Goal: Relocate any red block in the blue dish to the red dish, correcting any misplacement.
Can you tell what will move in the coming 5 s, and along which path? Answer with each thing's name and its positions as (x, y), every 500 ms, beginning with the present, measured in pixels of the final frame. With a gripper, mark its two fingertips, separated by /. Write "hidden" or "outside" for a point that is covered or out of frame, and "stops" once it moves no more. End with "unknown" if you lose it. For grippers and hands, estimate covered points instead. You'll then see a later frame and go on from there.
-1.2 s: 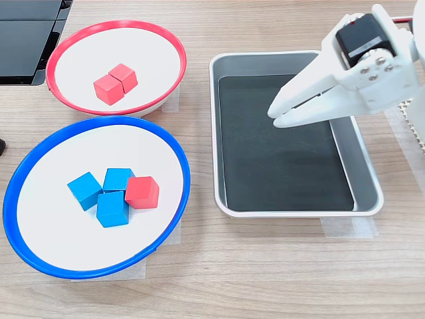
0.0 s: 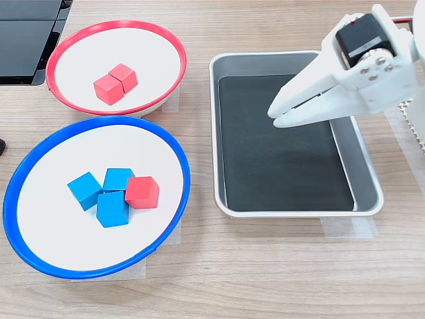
red cube: (142, 193) (142, 193) (142, 193) (142, 193) (142, 193) (142, 193) (142, 193) (140, 190) (135, 183) (130, 177) (116, 126)
white robot gripper: (274, 124)/(269, 115) (274, 124)/(269, 115) (264, 106)/(258, 98) (206, 91)/(202, 83) (163, 136)/(167, 120) (139, 189)/(152, 165) (132, 214)/(143, 180) (134, 220)/(142, 181) (126, 209)/(137, 176) (118, 198)/(133, 171) (97, 142)/(119, 121)

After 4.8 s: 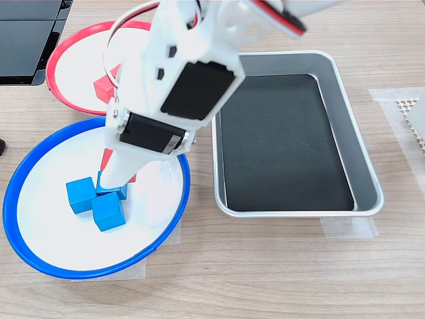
red cube: (120, 166) (111, 66) (130, 67) (137, 85) (139, 89) (135, 91) (131, 92) stops
white robot gripper: (104, 187)/(124, 161) (88, 74)/(110, 59) (112, 73)/(133, 59) (120, 93)/(140, 77) (121, 98)/(143, 80) (112, 92)/(142, 71) (122, 37)/(139, 31) (211, 72)/(205, 62) (251, 104)/(247, 92) (271, 125)/(266, 115) (275, 128)/(270, 119)

